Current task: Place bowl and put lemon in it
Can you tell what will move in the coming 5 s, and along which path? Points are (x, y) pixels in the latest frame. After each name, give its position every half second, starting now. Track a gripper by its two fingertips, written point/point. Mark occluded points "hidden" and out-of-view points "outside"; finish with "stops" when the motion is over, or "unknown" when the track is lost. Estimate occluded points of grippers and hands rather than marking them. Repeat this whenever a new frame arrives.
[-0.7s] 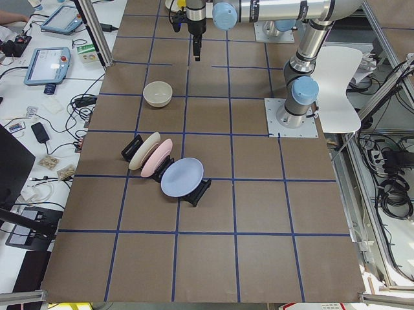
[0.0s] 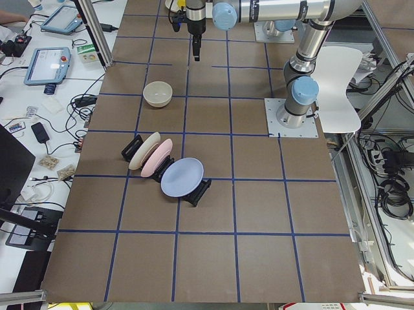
cream bowl: (158, 94) (158, 94) (158, 94) (158, 94) (158, 94) (158, 94) (158, 94) (161, 84) (166, 71) (171, 57) (176, 55)
right gripper: (197, 61)/(197, 57) (196, 61)/(196, 57) (194, 62)/(194, 58) (181, 74)/(181, 70) (173, 85)/(173, 80) (166, 95)/(166, 90) (159, 105)/(160, 101) (161, 97)/(162, 93) (167, 83)/(167, 80) (172, 68)/(173, 66) (177, 66)/(177, 63)

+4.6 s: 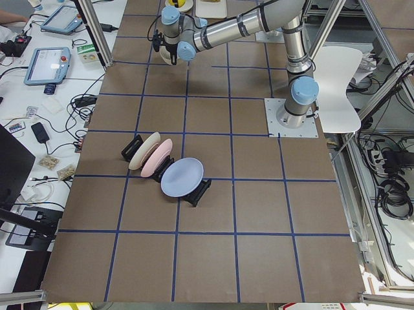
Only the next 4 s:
cream bowl: (172, 54) (177, 55) (182, 57) (186, 59) stops
yellow lemon: (182, 3) (180, 10) (178, 18) (177, 27) (182, 39) (186, 51) (187, 59) stops
right gripper: (174, 65)/(174, 62) (178, 66)/(178, 64) (183, 68)/(183, 65) (185, 68)/(185, 65) (184, 62)/(184, 58) (184, 56)/(184, 51) (193, 46)/(193, 42) (197, 48)/(197, 44) (198, 52)/(198, 48)
left gripper: outside outside outside (178, 31)/(178, 25) (183, 43)/(183, 37) (186, 55)/(186, 49) (187, 62)/(187, 56) outside outside

